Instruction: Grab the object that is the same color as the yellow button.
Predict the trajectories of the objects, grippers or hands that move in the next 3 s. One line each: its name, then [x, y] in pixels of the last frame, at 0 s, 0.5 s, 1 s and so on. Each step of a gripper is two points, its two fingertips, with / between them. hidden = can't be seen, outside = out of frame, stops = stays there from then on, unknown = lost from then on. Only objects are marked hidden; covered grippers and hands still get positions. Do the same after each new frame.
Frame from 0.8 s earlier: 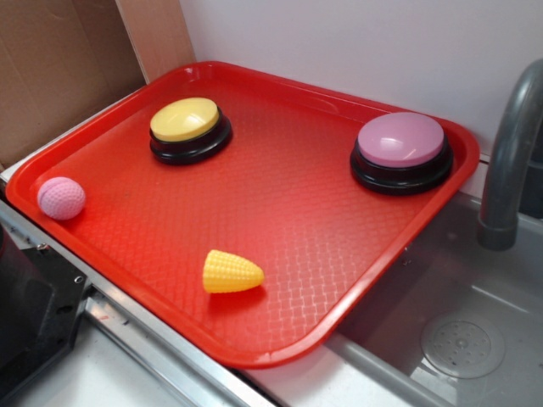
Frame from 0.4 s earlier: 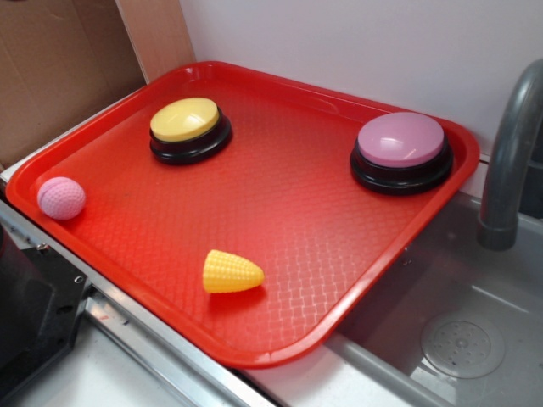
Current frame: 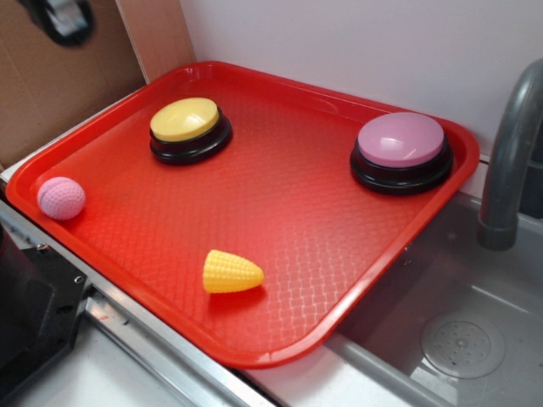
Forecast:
yellow toy corn: [232, 272] [232, 272] [232, 272] [235, 268] [240, 262] [215, 199] [168, 99]
robot's right gripper: [59, 18]/[87, 46] [180, 114]/[191, 164] [209, 208]/[207, 266] [233, 254]/[230, 311] [242, 262]/[240, 306] [241, 223]/[248, 262] [166, 112]/[195, 133]

